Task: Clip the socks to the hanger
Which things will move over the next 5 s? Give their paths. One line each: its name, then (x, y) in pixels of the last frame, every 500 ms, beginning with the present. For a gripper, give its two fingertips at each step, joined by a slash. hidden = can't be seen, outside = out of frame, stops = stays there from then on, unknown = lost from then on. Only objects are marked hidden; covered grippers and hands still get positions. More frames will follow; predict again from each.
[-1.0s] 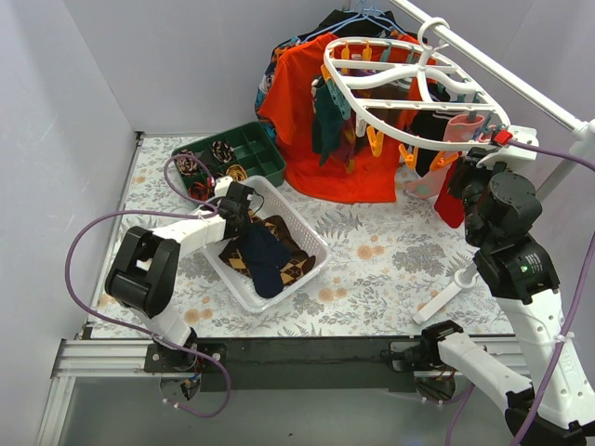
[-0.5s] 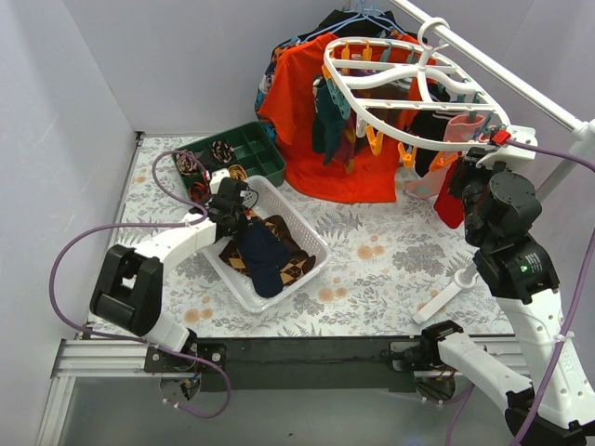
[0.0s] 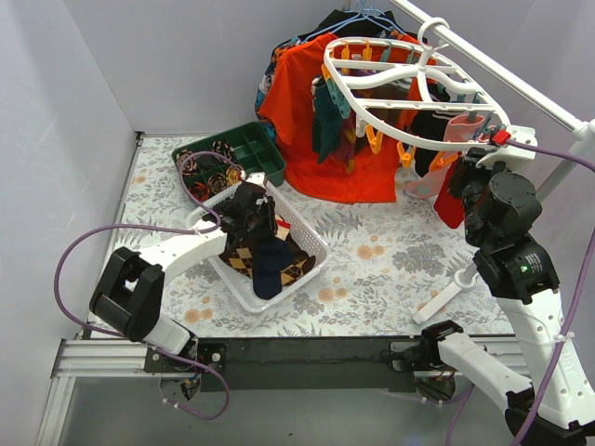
navy sock with red and cream cuff: (271, 249) (272, 246) (280, 232) (331, 199) (383, 213) (400, 203) (413, 199) (416, 200) stops
robot's left gripper: (269, 226)/(276, 226) (275, 229)/(275, 229) (287, 195)/(287, 195) (339, 179)/(339, 179) (398, 183)/(398, 183) (416, 167)/(416, 167) (427, 171)/(427, 171) (431, 174)/(431, 174) (431, 172)/(431, 172) stops
robot's right gripper: (459, 156)/(469, 158) (459, 156)/(470, 158) (456, 156)/(467, 158) (450, 156)/(460, 157) (443, 156)/(453, 157) stops

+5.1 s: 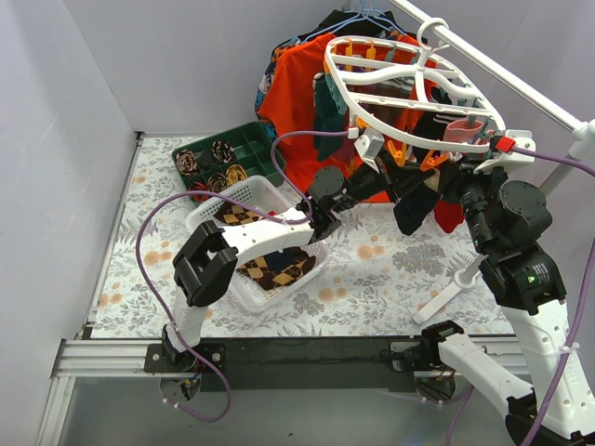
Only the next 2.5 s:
navy sock with red and cream cuff: (418, 198) (420, 199) (434, 203) (441, 204) (438, 204) (444, 204)
robot's left gripper: (434, 170)/(434, 170) (435, 169)/(435, 169) (432, 169)/(435, 173) (409, 187)/(417, 199) (396, 188)/(410, 204) (394, 193)/(410, 210)
robot's right gripper: (439, 157)/(449, 158) (440, 158)/(450, 159) (438, 160)/(462, 161) (444, 165)/(469, 166) (434, 157)/(465, 161) (427, 154)/(457, 159)

